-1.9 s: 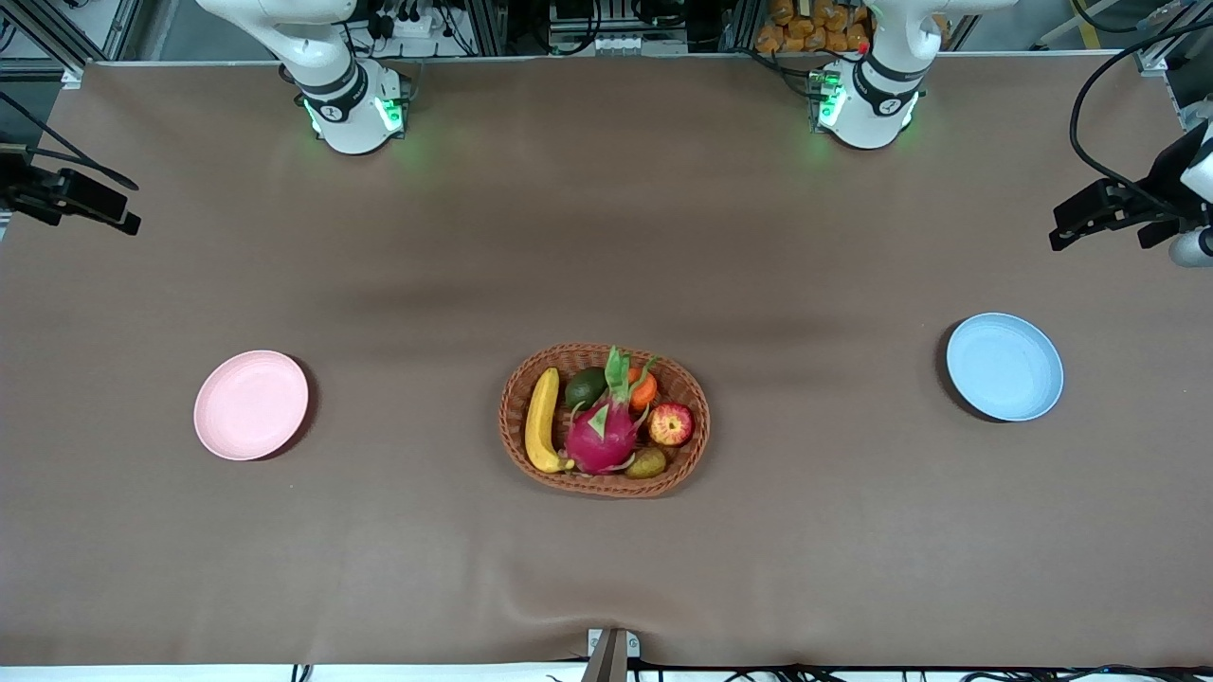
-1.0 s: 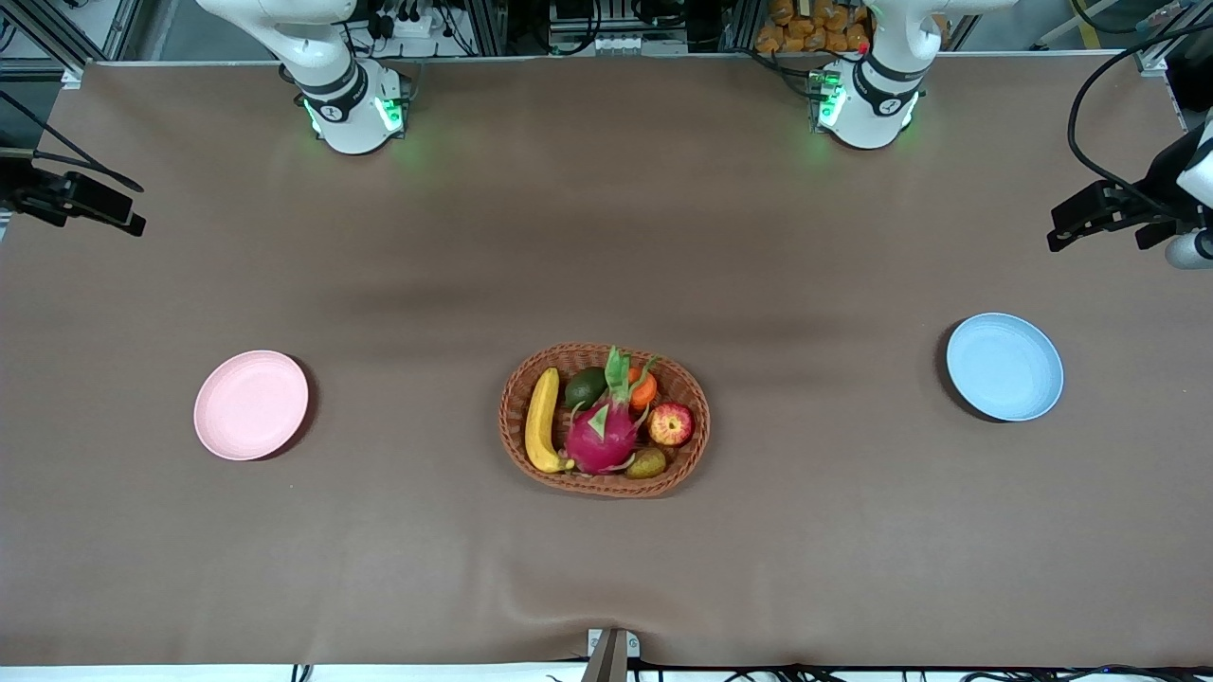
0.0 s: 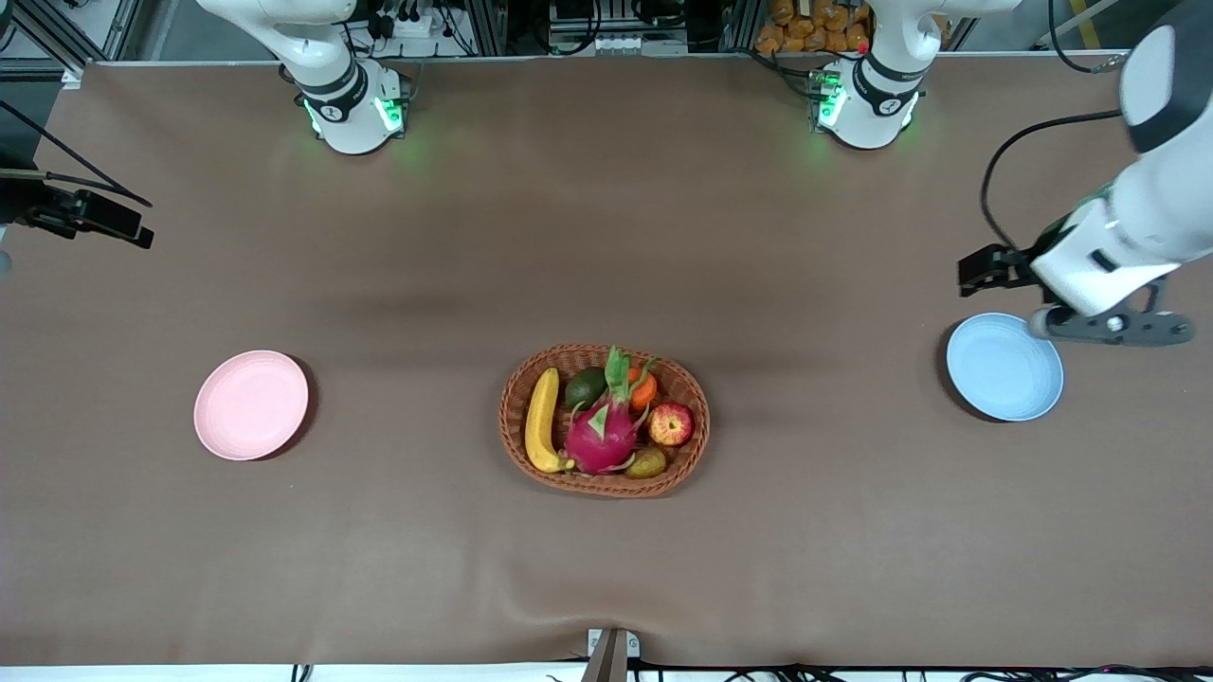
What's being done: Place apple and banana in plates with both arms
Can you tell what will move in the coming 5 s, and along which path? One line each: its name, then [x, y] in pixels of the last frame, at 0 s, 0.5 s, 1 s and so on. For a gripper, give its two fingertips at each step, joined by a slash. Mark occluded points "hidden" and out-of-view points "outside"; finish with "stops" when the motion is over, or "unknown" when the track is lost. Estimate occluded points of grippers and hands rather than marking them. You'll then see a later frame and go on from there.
robot's left gripper: [965, 290]/[1041, 295] [884, 329]/[956, 337] [813, 373]/[879, 383] [735, 405]/[795, 416] [673, 411]/[729, 421] [658, 414]/[712, 425] [654, 416]/[707, 427] [649, 416]/[699, 427] stops
robot's right gripper: [78, 232]/[148, 241] [115, 256]/[180, 261] [150, 288]/[210, 293] [168, 312]/[222, 313] [156, 309]/[209, 312] stops

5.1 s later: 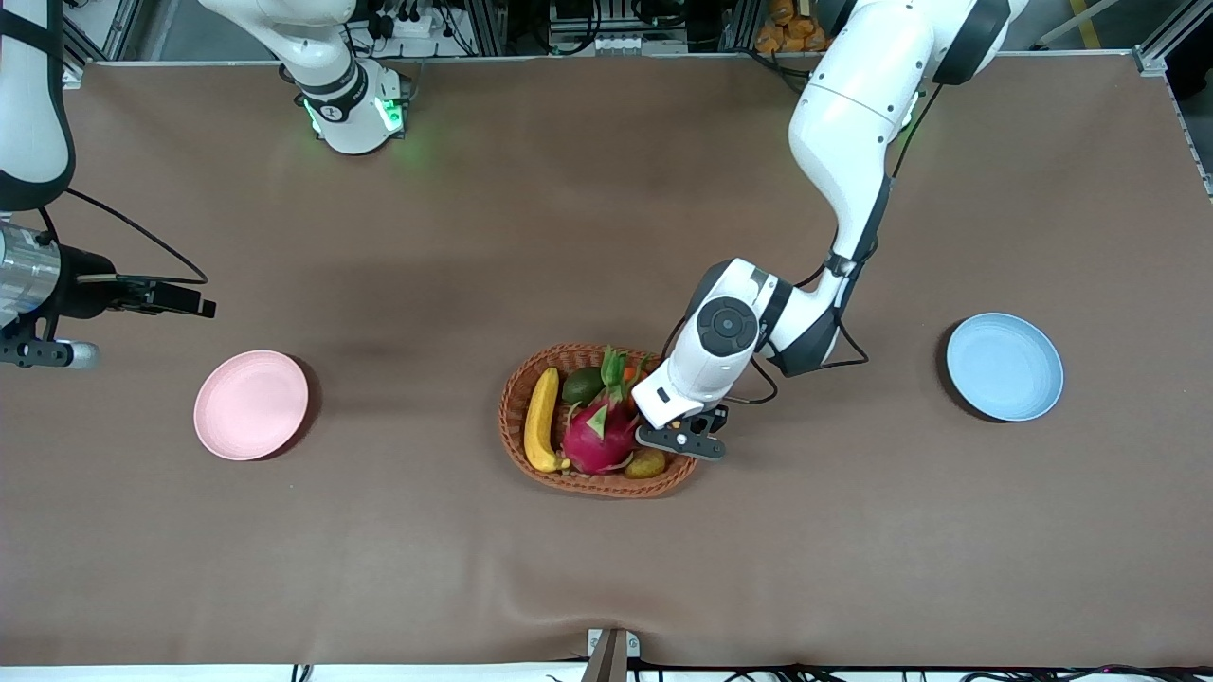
red apple: hidden hidden [751, 398] [817, 382] [926, 357] [1027, 345] [1037, 353] [1027, 355] stops
robot's left gripper: [650, 420]/[688, 429] [655, 424]/[694, 433] [692, 396]/[737, 404] [812, 393]/[860, 402] [919, 350]/[964, 362] [1014, 335]/[1059, 351] [1025, 345]/[1068, 360] [1011, 346]/[1051, 361] [1005, 349]/[1047, 364] [1002, 347]/[1055, 366] [1035, 362]/[1094, 387]
robot's right gripper: [159, 307]/[211, 310] [187, 326]/[241, 326] [296, 402]/[352, 392] [439, 443]/[493, 431] [479, 463]/[533, 448] [504, 467]/[555, 448] [521, 469]/[562, 454] [522, 475]/[548, 466] [526, 475]/[544, 469] [524, 475]/[542, 469] [520, 473]/[531, 470]

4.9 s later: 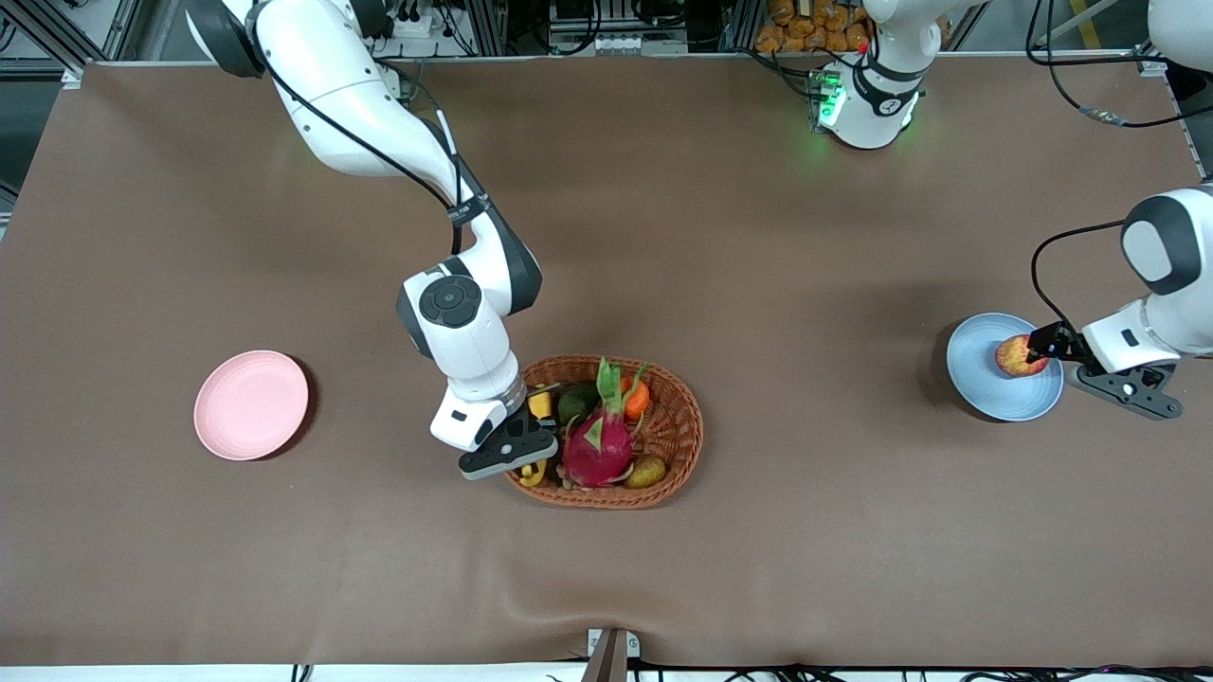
yellow banana: [533, 434] [528, 436] [519, 443] [501, 447] [462, 447] [362, 420] [251, 389] [250, 388] [275, 395] stops
robot's left gripper: [1033, 360]/[1090, 384] [1065, 377]/[1132, 405] [1047, 356]/[1114, 382] [1013, 317]/[1086, 339] [1039, 264]/[1117, 283] [1071, 204]/[1156, 218] [1055, 216]/[1135, 216] [1052, 245]/[1132, 242] stops
robot's right gripper: [520, 474]/[532, 470] [518, 473]/[530, 469] [508, 480]/[520, 476] [486, 470]/[498, 466] [444, 469]/[457, 467] [273, 445]/[286, 446] [169, 414]/[180, 415] [209, 414]/[227, 415] [161, 409]/[218, 412] [104, 320]/[174, 318] [43, 221]/[121, 221]

